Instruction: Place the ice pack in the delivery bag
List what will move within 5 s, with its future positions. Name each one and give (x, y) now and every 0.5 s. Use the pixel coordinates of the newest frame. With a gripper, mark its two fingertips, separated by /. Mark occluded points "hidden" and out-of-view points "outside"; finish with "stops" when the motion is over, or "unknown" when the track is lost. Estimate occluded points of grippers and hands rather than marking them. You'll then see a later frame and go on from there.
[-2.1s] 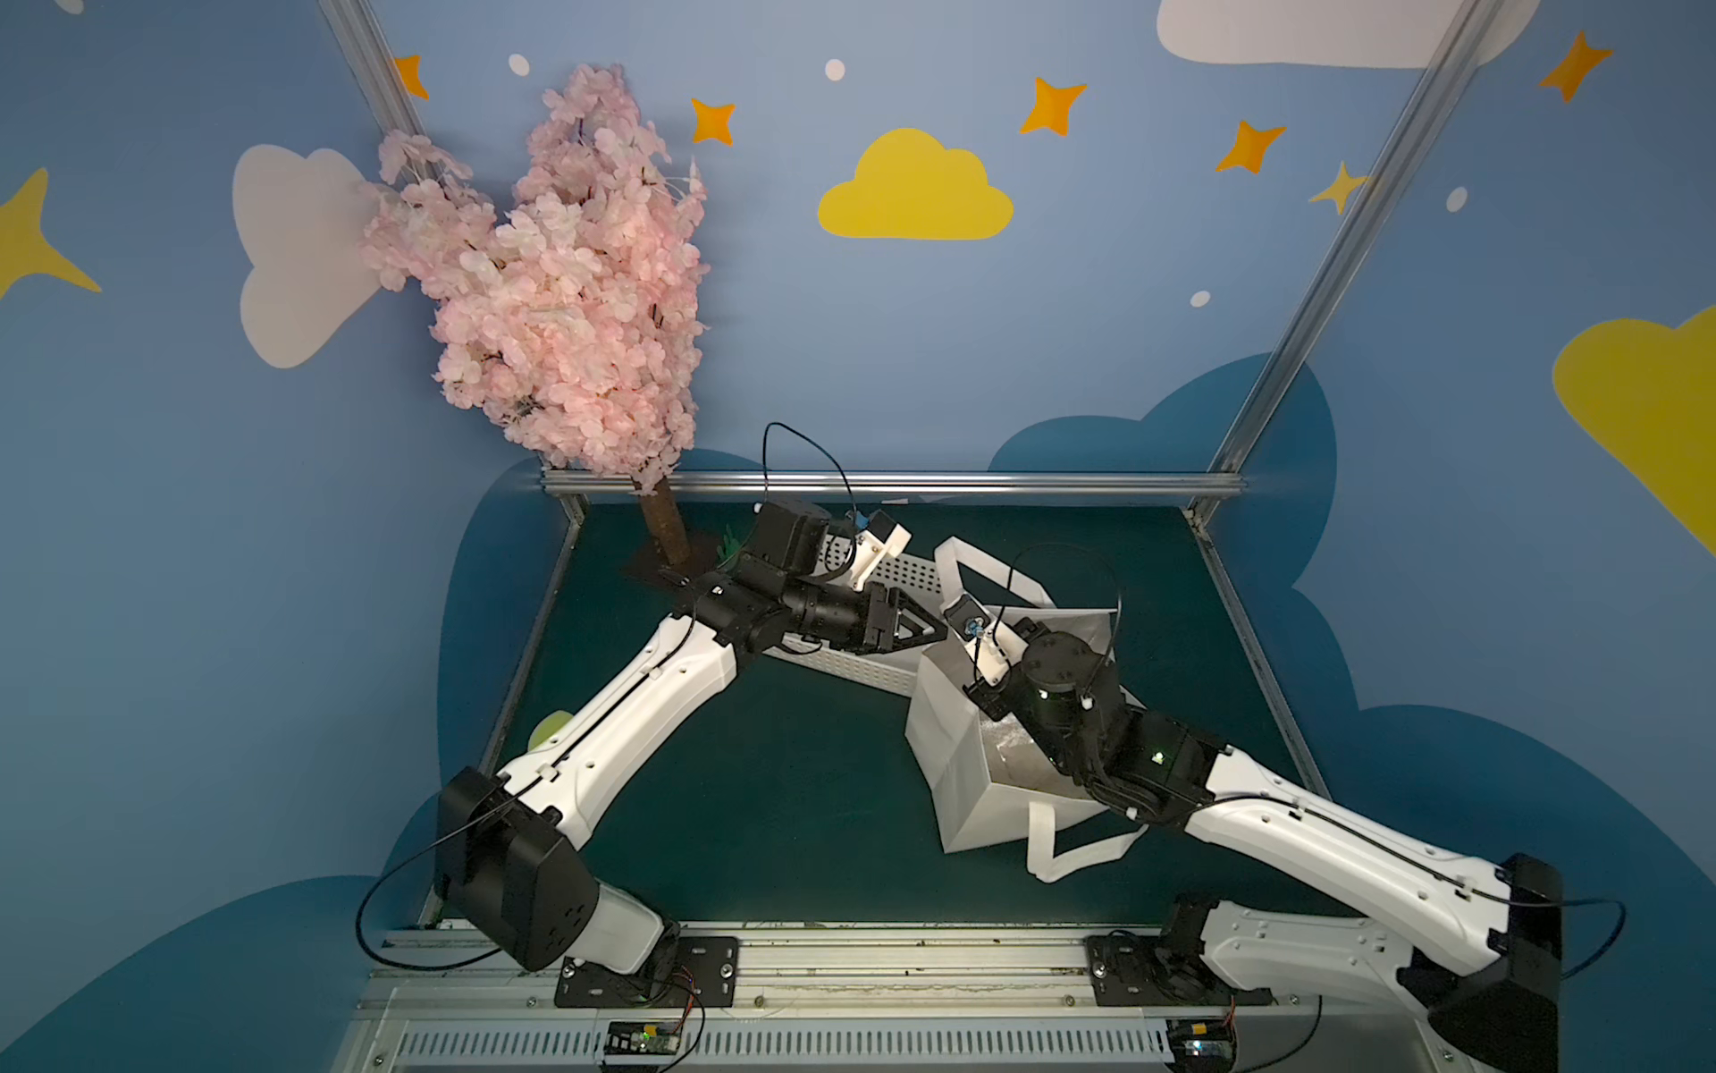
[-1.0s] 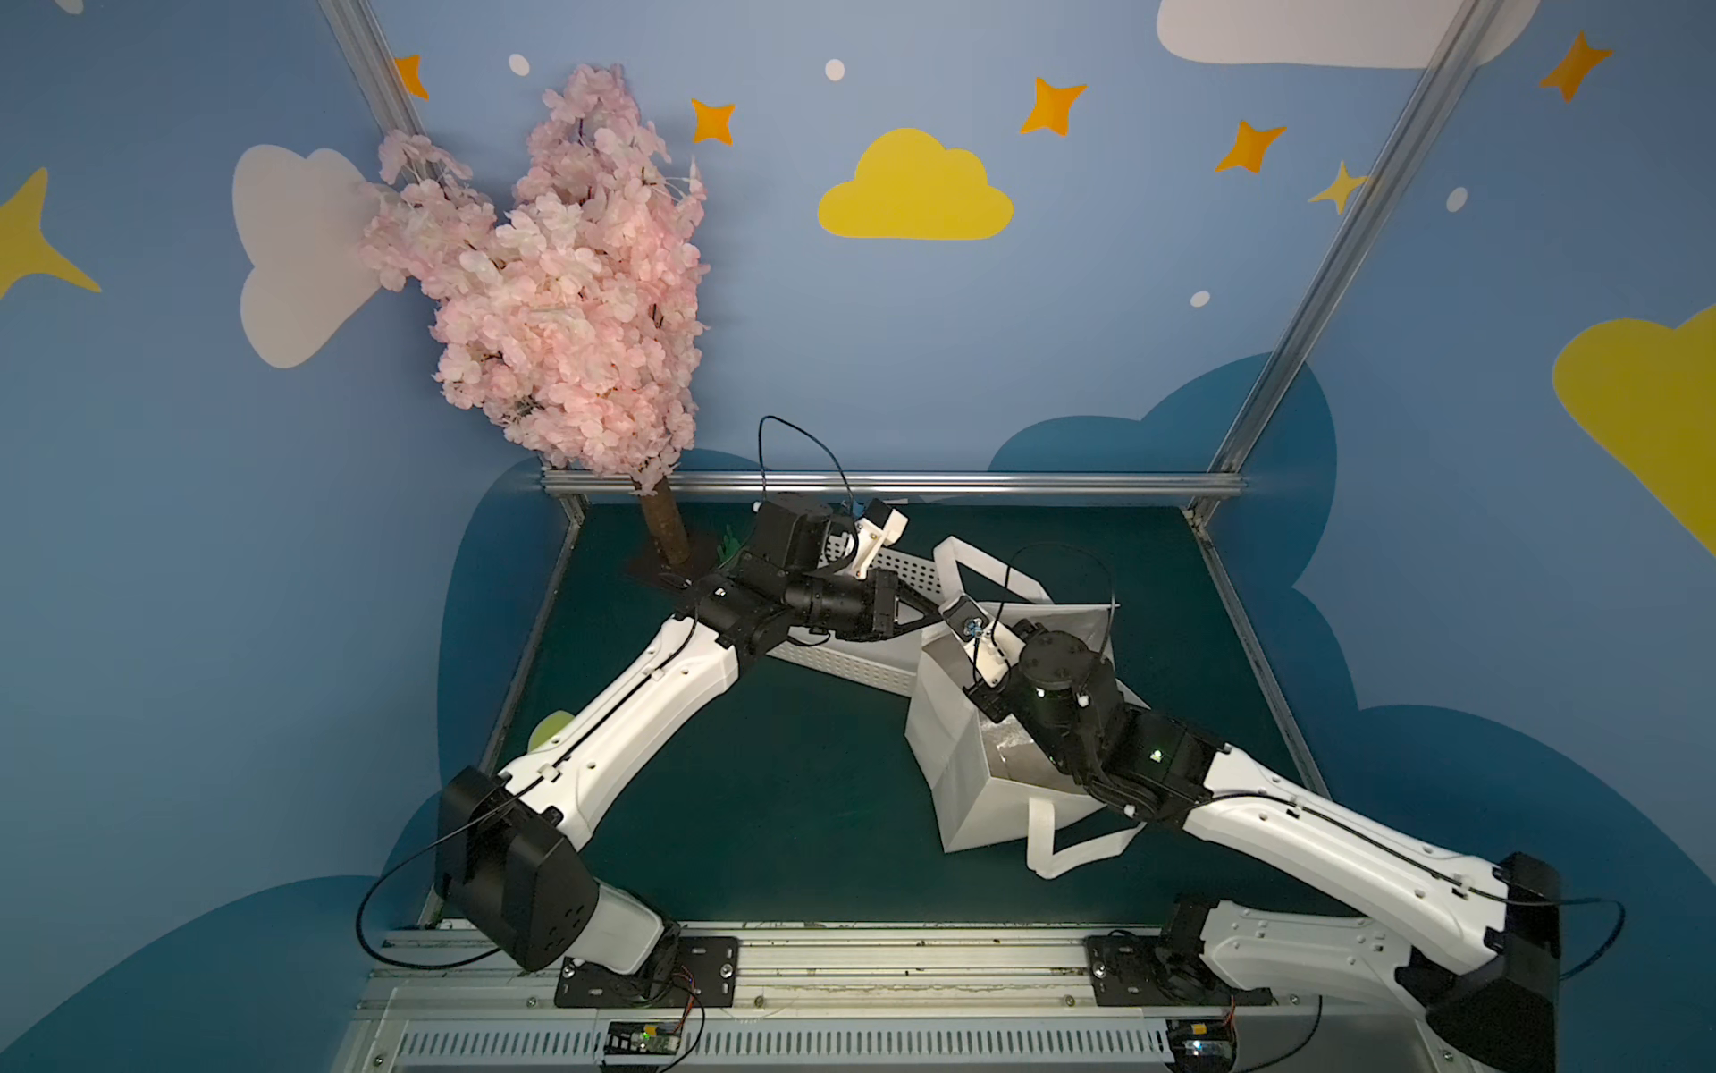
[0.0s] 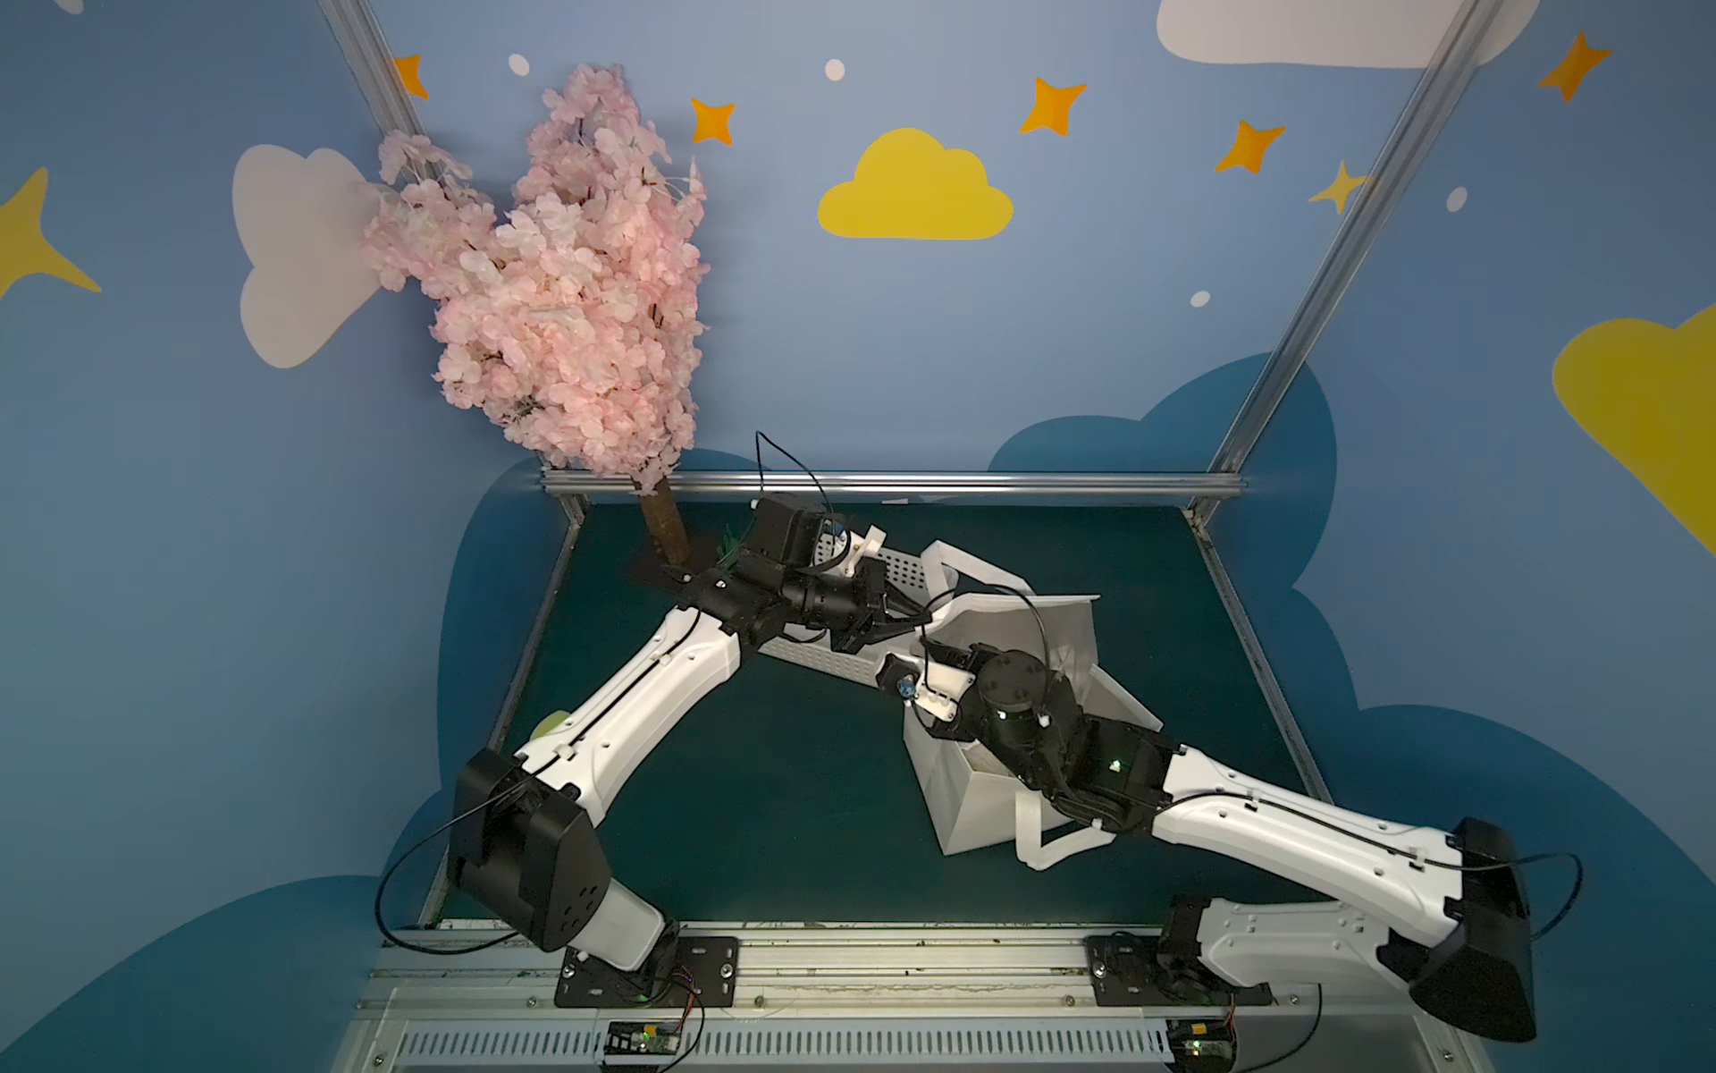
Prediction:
robot's left gripper: (928, 617)/(929, 616) (911, 631)/(912, 630) (910, 615)/(910, 614) (909, 611)/(910, 610) (906, 617)/(907, 616) (902, 602)/(902, 600) stops
robot's right gripper: (917, 656)/(926, 638) (914, 657)/(927, 632) (912, 654)/(922, 632) (911, 640)/(919, 623) (913, 633)/(923, 615) (907, 632)/(917, 614) (903, 619)/(911, 604) (897, 622)/(904, 608) (892, 619)/(901, 600) (887, 611)/(896, 593) (900, 604)/(908, 591)

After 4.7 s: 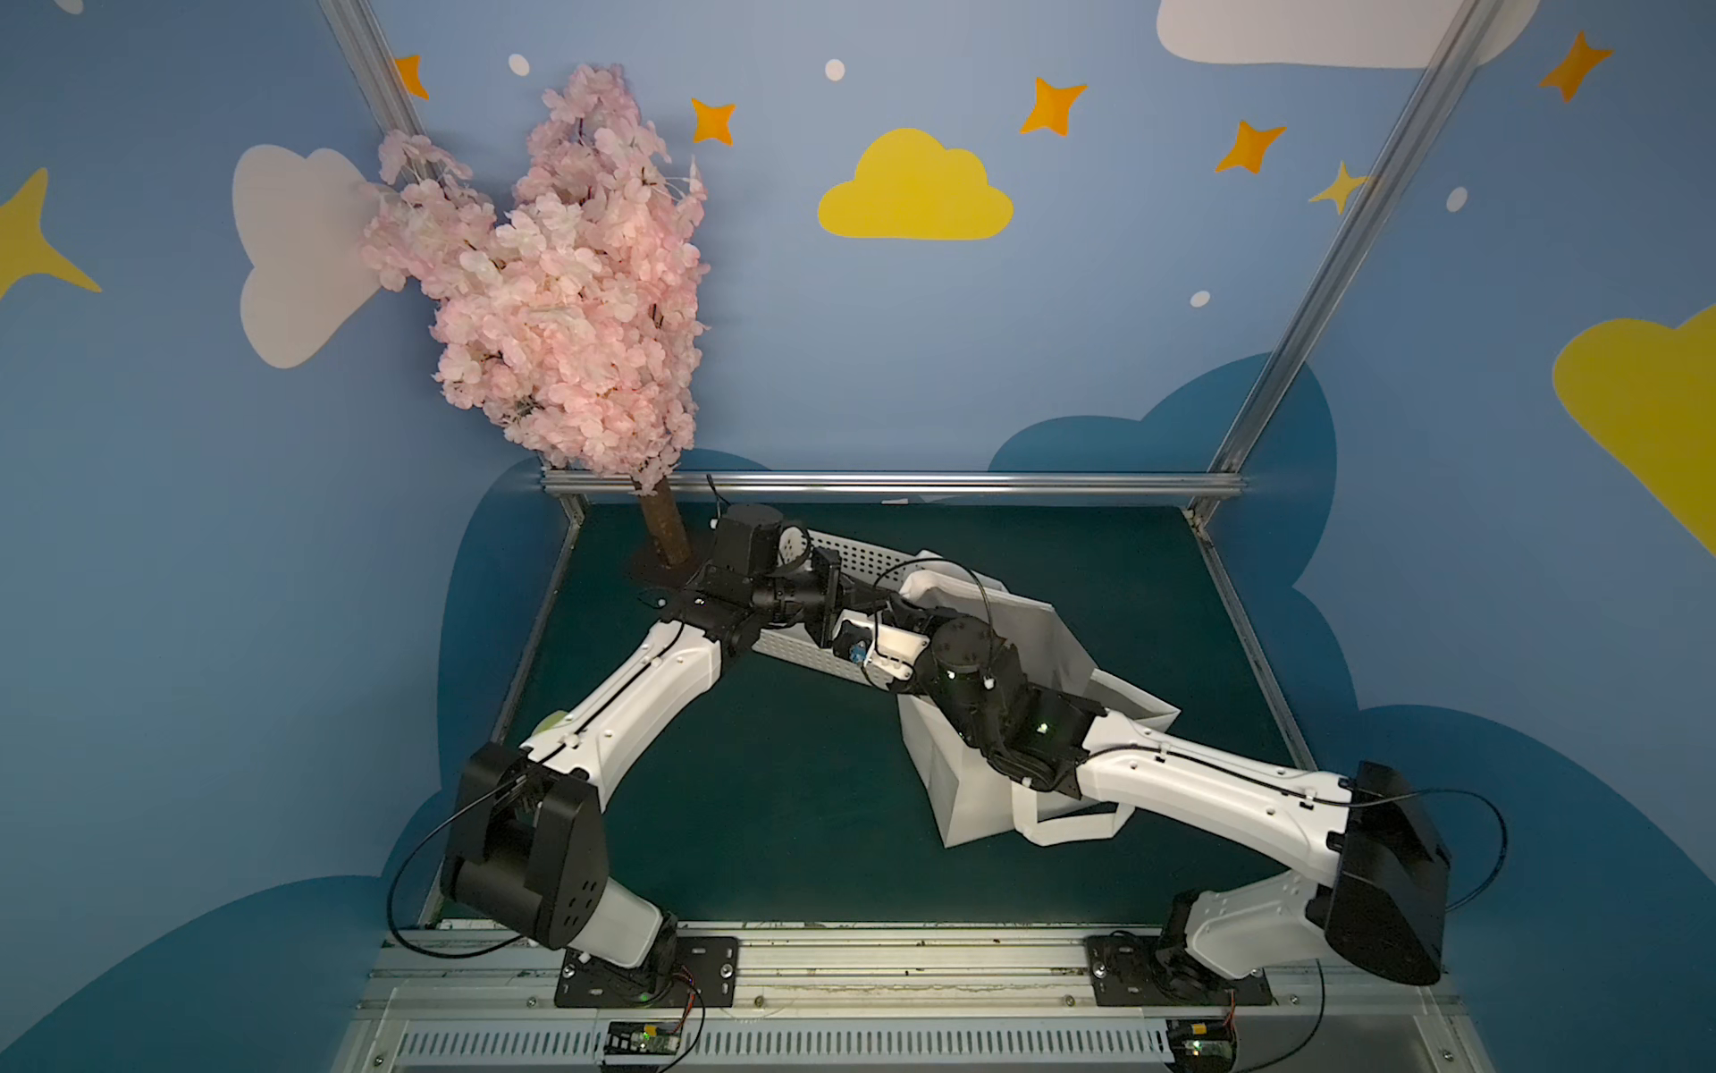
white adhesive backing strip: hidden hidden hidden hidden hidden hidden (1019, 566) (1174, 609) (1183, 600) (1190, 673) (1215, 689)
robot's left gripper: (895, 597)/(896, 595) (895, 596)/(896, 595) (896, 596)/(896, 594) (895, 596)/(895, 594) (894, 595)/(894, 593) (895, 596)/(895, 594) (889, 596)/(889, 595) (889, 593)/(889, 592) (889, 591)/(889, 589) (888, 589)/(889, 585) (885, 574)/(898, 552)
robot's right gripper: (888, 609)/(896, 595) (908, 599)/(916, 586) (897, 618)/(906, 599) (892, 616)/(901, 598) (897, 603)/(898, 602) (943, 580)/(943, 580) (1080, 530)/(1080, 530) (1273, 529)/(1273, 529) (1245, 604)/(1245, 604) (1238, 666)/(1269, 686) (1180, 620)/(1235, 640)

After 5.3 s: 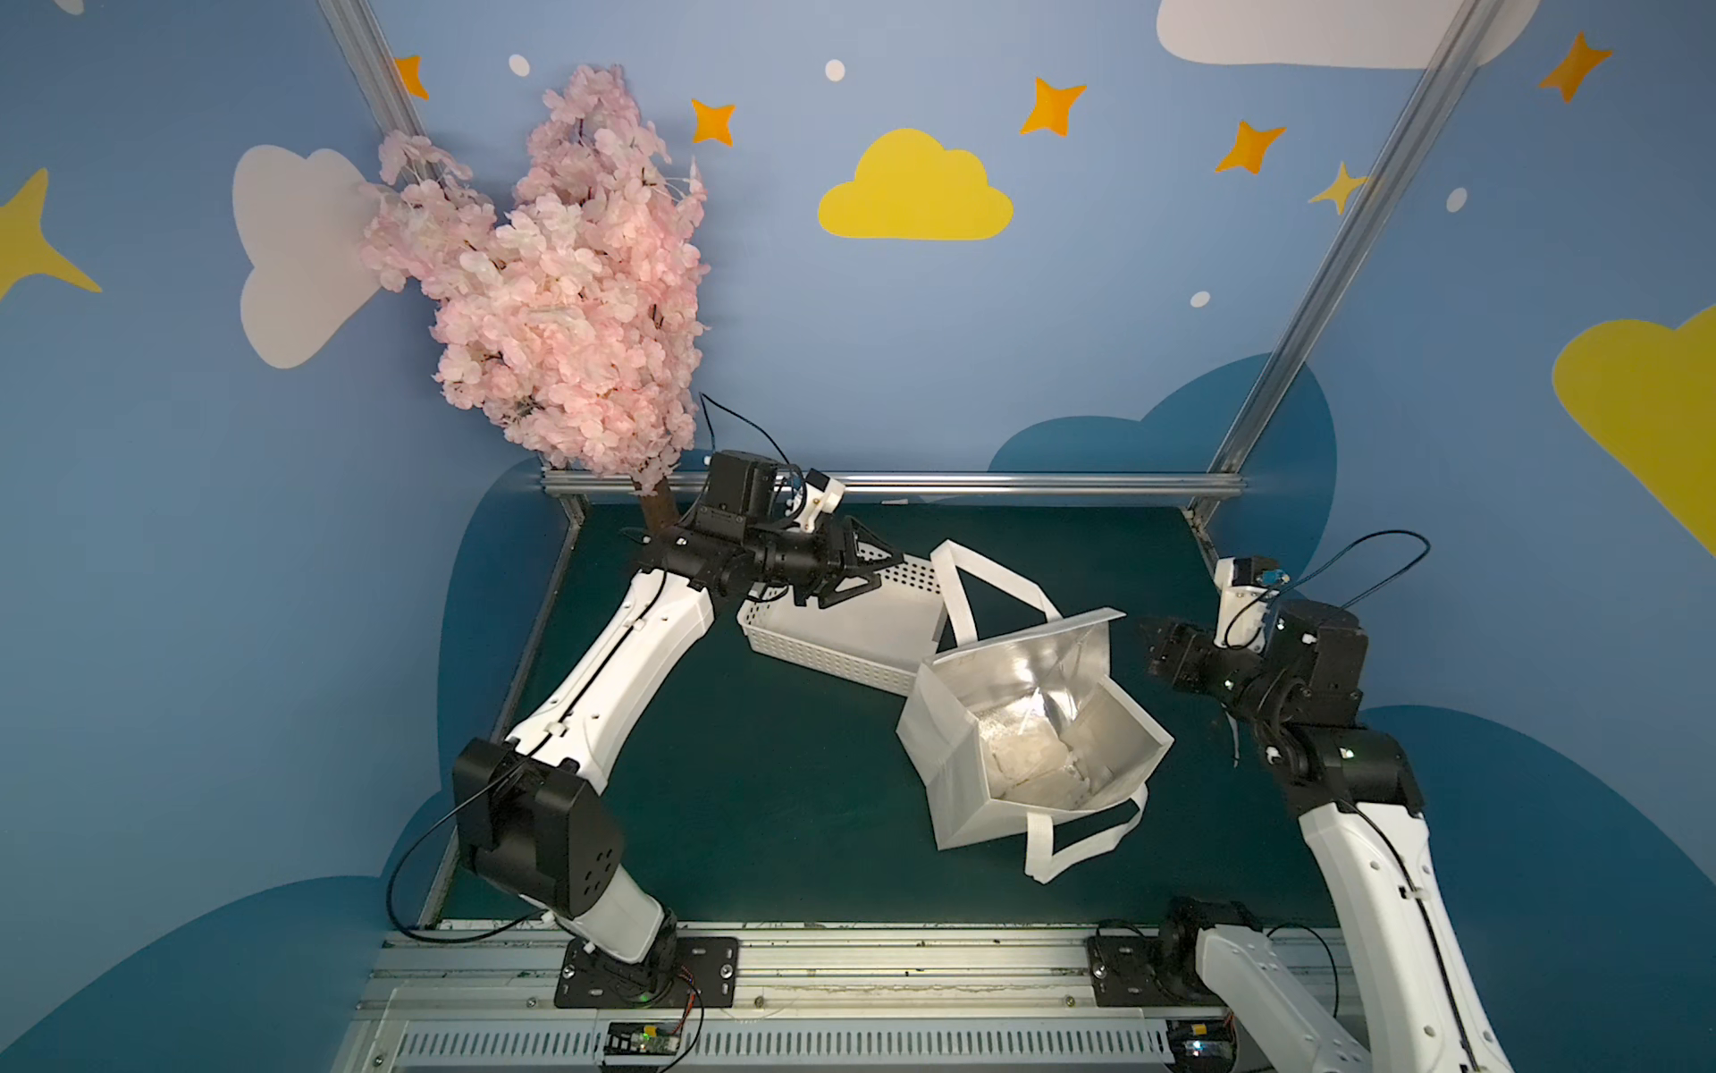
white insulated delivery bag: (1032, 727) (1032, 727) (1032, 727) (1032, 727) (1008, 722) (1005, 724) (1001, 722) (996, 732) stops
robot's left gripper: (879, 578)/(900, 556) (874, 569)/(899, 559) (974, 528)/(996, 527) (999, 570)/(1020, 568) (1009, 617)/(1028, 614) (1032, 644)/(1047, 638) (1029, 664)/(1042, 657) (1027, 671)/(1038, 663) (1025, 675)/(1036, 667) (1023, 678)/(1033, 670) (1002, 690)/(1011, 682)
robot's right gripper: (1139, 621)/(1189, 629) (1123, 683)/(1175, 678) (1168, 736)/(1217, 746) (1154, 772)/(1194, 786) (1082, 719)/(1117, 726) (1075, 705)/(1116, 706) (1085, 684)/(1133, 685) (1061, 682)/(1099, 674) (1055, 675)/(1092, 650) (1051, 705)/(1082, 672) (1048, 704)/(1074, 676)

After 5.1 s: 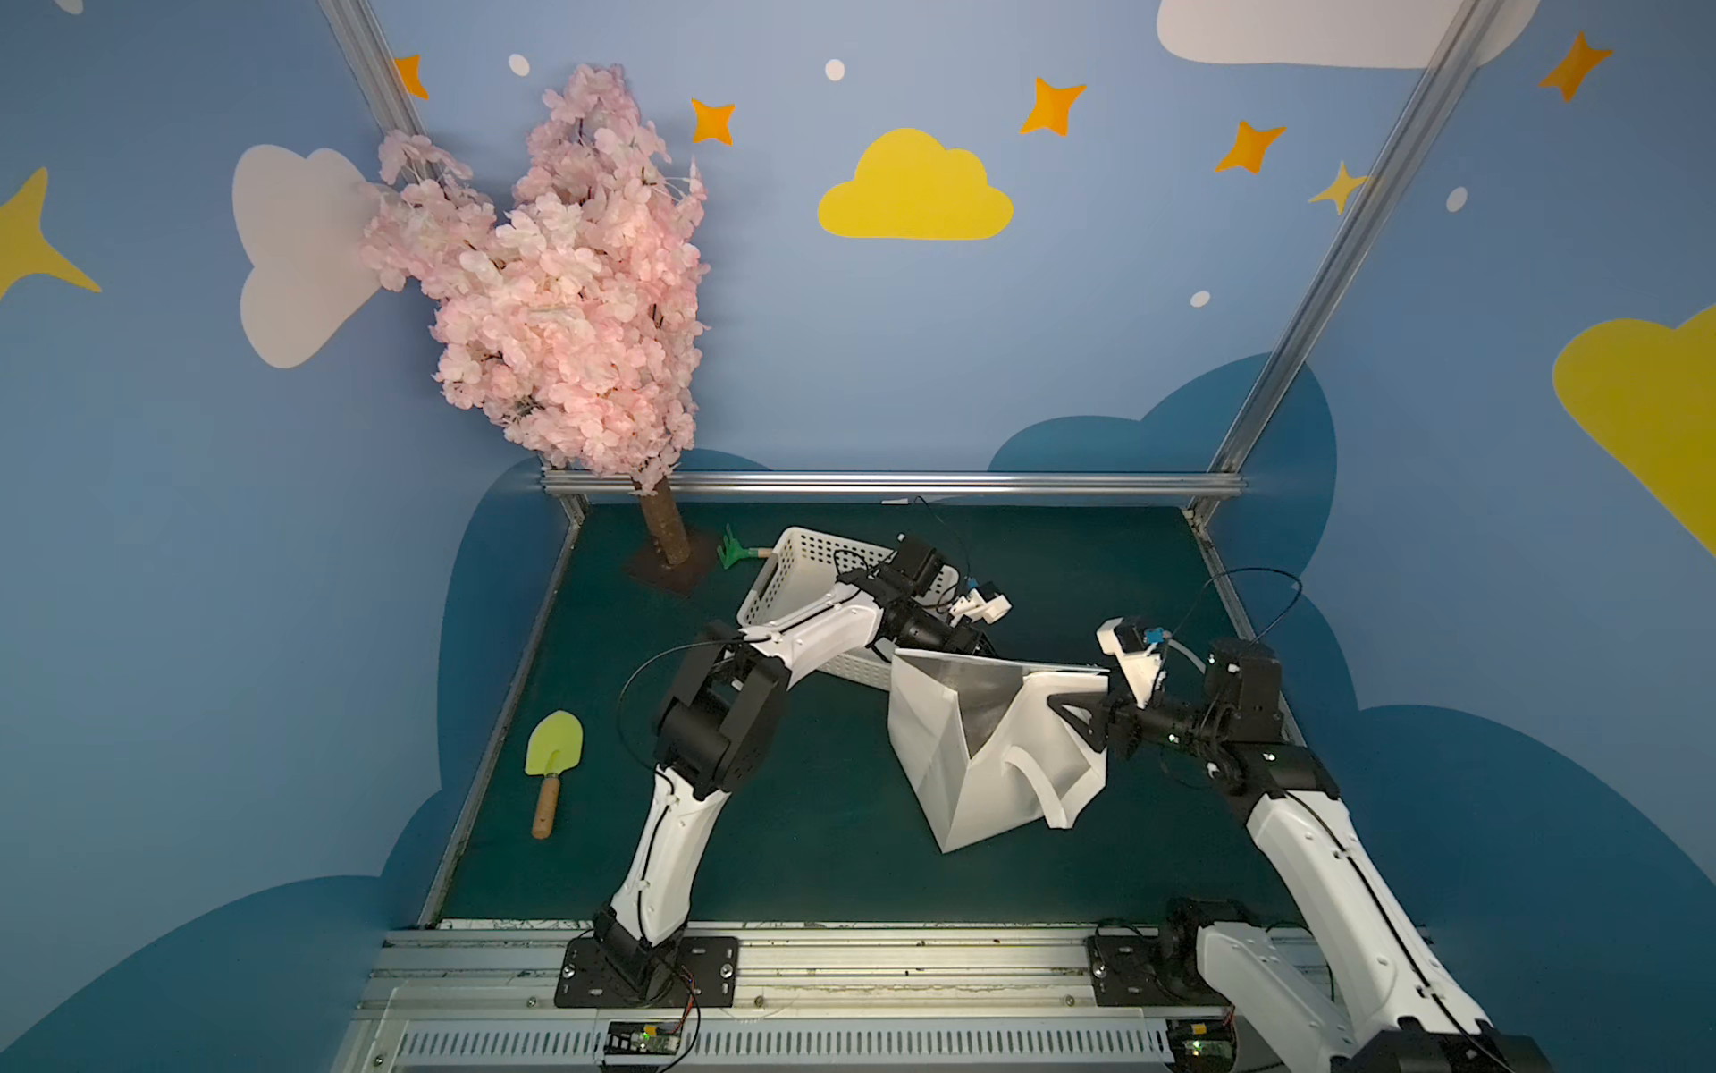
robot's left gripper: (1007, 694)/(1016, 686) (1015, 702)/(1024, 695) (992, 683)/(1003, 675) (896, 663)/(914, 658) (896, 683)/(914, 690) (941, 716)/(962, 725) (877, 726)/(906, 752) (872, 690)/(915, 736) (929, 687)/(950, 735) (961, 722)/(997, 776) (961, 733)/(985, 753)

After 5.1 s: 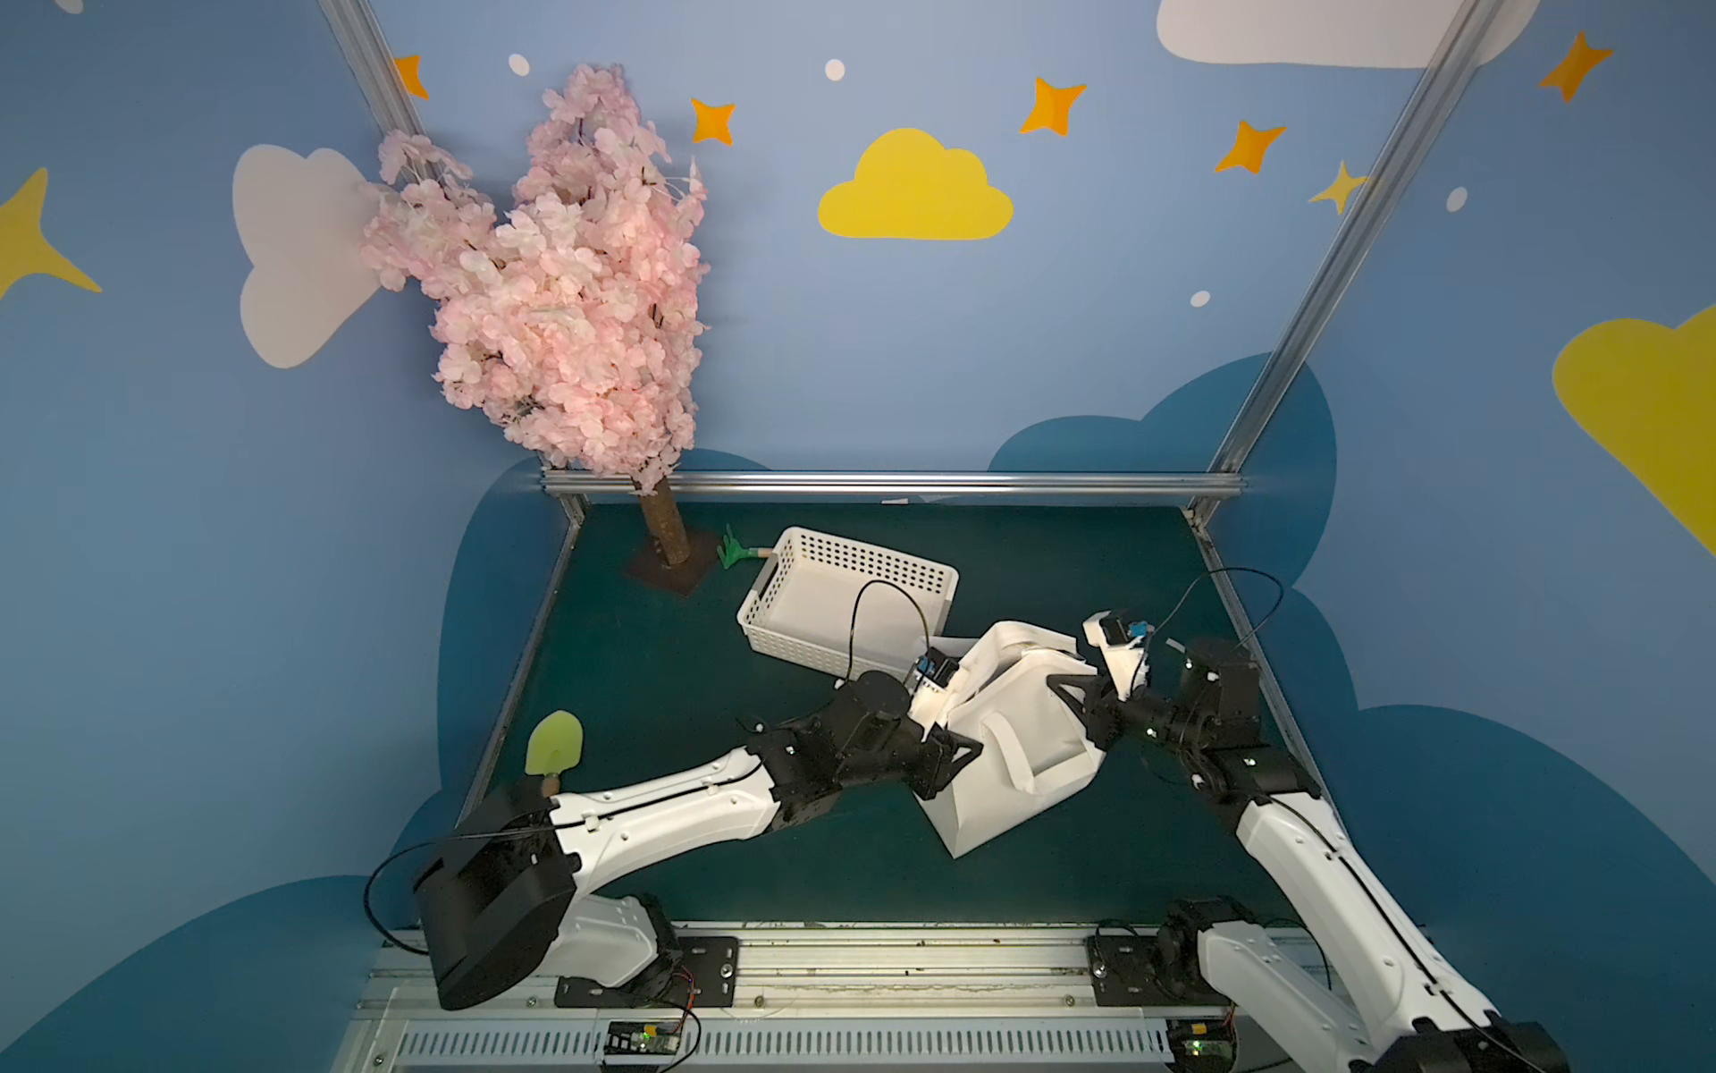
white insulated delivery bag: (1005, 732) (958, 717) (943, 722) stops
robot's left gripper: (960, 733)/(978, 748) (890, 688)/(899, 696) (880, 705)/(891, 715) (888, 714)/(894, 721) (889, 722)/(895, 730) (886, 724)/(894, 733) (868, 693)/(885, 711) (852, 558)/(879, 573) (934, 575)/(951, 576) (985, 627)/(1005, 633) (991, 650)/(1012, 663)
robot's right gripper: (1048, 680)/(1052, 676) (1011, 689)/(1014, 685) (988, 701)/(1010, 672) (1009, 713)/(1035, 675) (1006, 707)/(1021, 678) (1013, 688)/(1013, 688) stops

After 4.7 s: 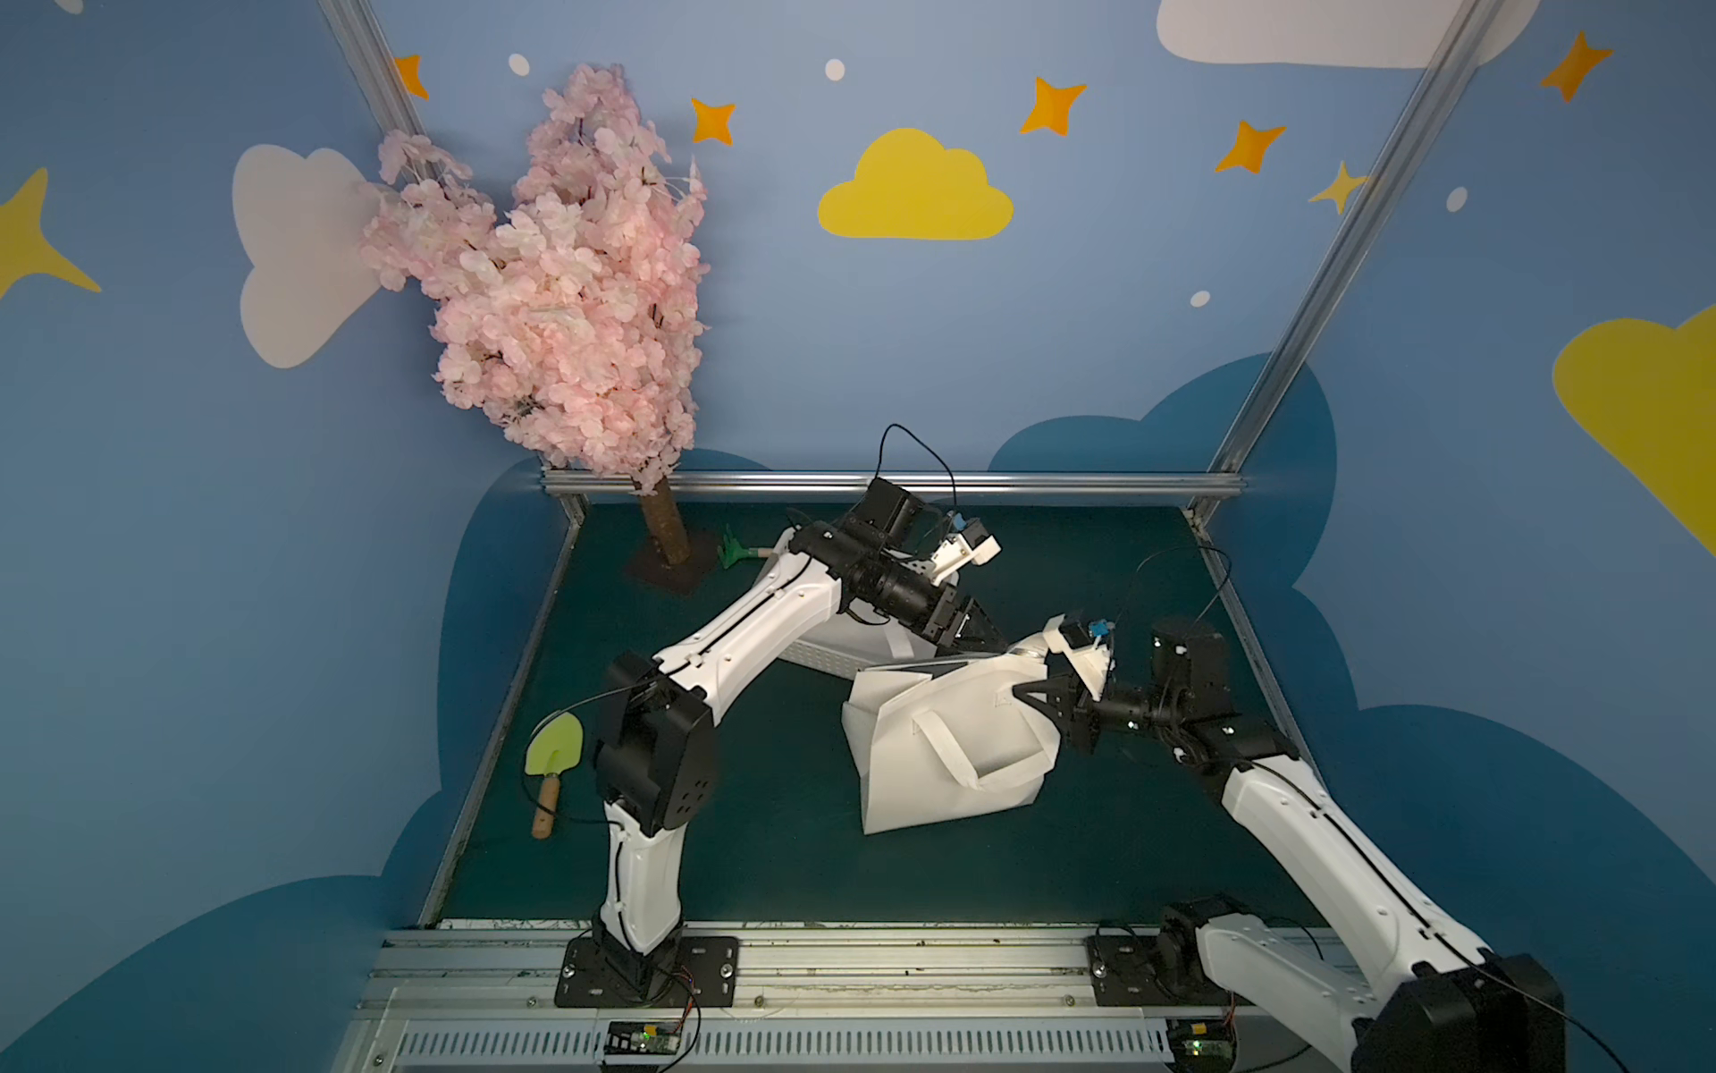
robot's left gripper: (984, 637)/(1005, 646) (990, 652)/(1011, 666) (977, 572)/(1003, 582) (981, 618)/(1009, 624) (994, 649)/(1019, 661) (996, 663)/(1019, 679) (989, 666)/(1012, 687) (988, 671)/(1009, 693) (993, 686)/(1002, 695) stops
robot's right gripper: (1015, 689)/(1015, 689) (1015, 689)/(1015, 689) (1015, 689)/(1015, 689) (1015, 690)/(1015, 689) (1015, 690)/(1015, 689) (1015, 690)/(1015, 690) (1018, 693)/(1019, 692) (1016, 696)/(1016, 695) (1012, 697)/(1012, 696) (1025, 699)/(1043, 667) (1014, 690)/(1032, 663)

